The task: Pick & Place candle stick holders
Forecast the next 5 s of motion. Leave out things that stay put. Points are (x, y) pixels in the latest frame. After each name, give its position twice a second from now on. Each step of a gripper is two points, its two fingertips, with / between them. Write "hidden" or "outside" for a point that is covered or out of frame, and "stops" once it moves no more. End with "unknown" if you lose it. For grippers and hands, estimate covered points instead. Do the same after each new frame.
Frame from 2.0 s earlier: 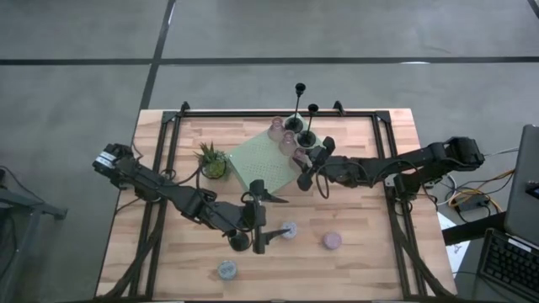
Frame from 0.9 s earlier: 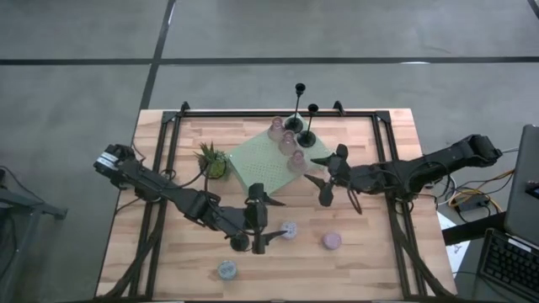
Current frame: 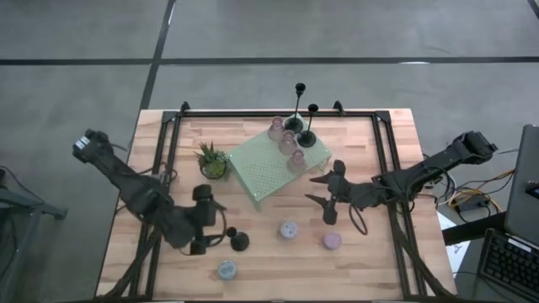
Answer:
black candlestick holder: (237, 239) (237, 239) (237, 239) (247, 238) (257, 237) (273, 238) (283, 238) (291, 238) (292, 237) (296, 230) (309, 206)
robot's left gripper: (228, 209)/(227, 234) (236, 227)/(234, 249) (239, 227)/(239, 237) (243, 231)/(243, 233) (256, 230)/(256, 232) (284, 237)/(284, 240) (293, 231)/(293, 234) (294, 231)/(294, 234) (295, 229)/(295, 234) (294, 225)/(293, 241) (293, 223)/(293, 240)
robot's right gripper: (306, 194)/(309, 181) (307, 198)/(310, 185) (308, 205)/(310, 192) (304, 223)/(305, 209) (290, 235)/(290, 220) (288, 238)/(287, 223) (289, 242)/(287, 228) (288, 237)/(287, 231) (288, 234)/(288, 234) (294, 229)/(294, 229) (306, 208)/(306, 207)

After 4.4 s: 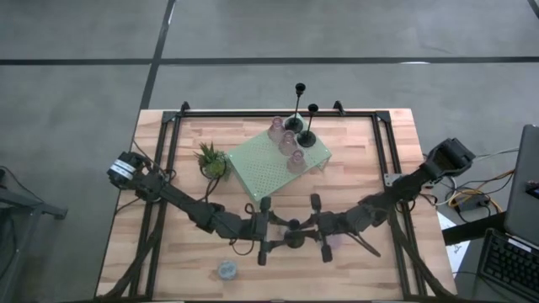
black candlestick holder: (294, 235) (307, 210) (319, 186) (332, 162) (326, 154) (321, 146) (318, 143) stops
robot's right gripper: (291, 231)/(291, 231) (303, 213)/(303, 212) (318, 189)/(318, 189) (332, 158)/(332, 158) (326, 140)/(327, 140) (319, 136)/(319, 136) (318, 133)/(318, 133) (316, 135)/(316, 134) (315, 138)/(315, 138) stops

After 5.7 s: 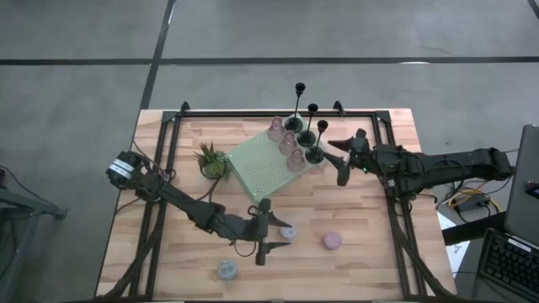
blue patterned candle tin: (227, 270) (227, 270) (227, 270) (227, 270) (227, 270) (227, 270) (227, 270) (227, 270) (228, 269) (234, 263) (241, 249)
robot's left gripper: (292, 227)/(291, 242) (272, 245)/(268, 260) (241, 239)/(241, 262) (225, 247)/(228, 270) (226, 255)/(228, 277) (228, 260)/(229, 282) (228, 261)/(229, 283) (231, 262)/(230, 285) (232, 263)/(231, 282) (238, 255)/(239, 274) (246, 245)/(246, 264)
robot's right gripper: (322, 152)/(327, 142) (328, 197)/(328, 184) (340, 235)/(335, 221) (331, 230)/(330, 217) (331, 224)/(330, 212) (334, 221)/(332, 209) (337, 210)/(336, 198) stops

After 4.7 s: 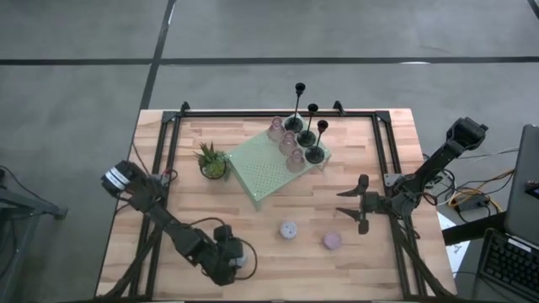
blue patterned candle tin: (237, 259) (243, 242) (251, 191) (252, 158) (252, 150) stops
robot's left gripper: (241, 252)/(242, 269) (249, 234)/(249, 253) (257, 183)/(261, 201) (251, 144)/(261, 156) (251, 145)/(261, 157) (251, 146)/(261, 157) (248, 142)/(261, 156) (257, 141)/(268, 159) (281, 189)/(281, 216) (292, 210)/(291, 234) (294, 218)/(292, 241)

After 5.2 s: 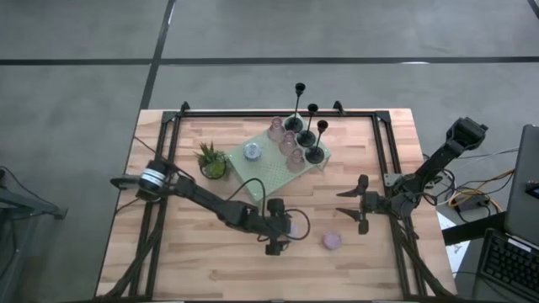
lavender patterned candle tin: (288, 230) (288, 230) (288, 230) (289, 230) (283, 214) (272, 184) (264, 170) (261, 165) stops
robot's left gripper: (293, 218)/(292, 241) (292, 221)/(291, 242) (293, 224)/(292, 241) (295, 223)/(294, 241) (291, 213)/(290, 232) (270, 166)/(277, 183) (261, 157)/(270, 171) (259, 155)/(269, 168) (259, 155)/(269, 168) (258, 154)/(270, 169) (262, 153)/(274, 171)

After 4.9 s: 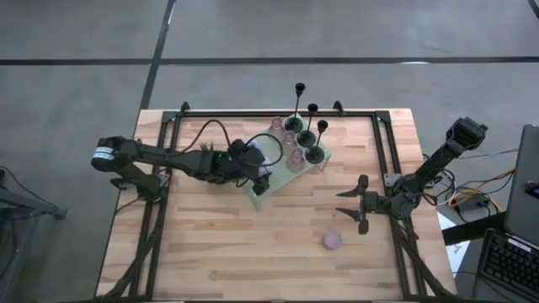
robot's left gripper: (261, 152)/(272, 171) (276, 168)/(284, 190) (287, 201)/(288, 228) (283, 219)/(282, 245) (274, 227)/(273, 239) (262, 225)/(262, 225) (239, 211)/(239, 212) (229, 208)/(229, 209) (220, 204)/(220, 204) stops
robot's right gripper: (336, 208)/(336, 196) (336, 208)/(336, 196) (336, 207)/(336, 196) (337, 213)/(336, 203) (337, 225)/(334, 214) (338, 228)/(336, 216) (336, 232)/(334, 220) (333, 246)/(332, 226) stops

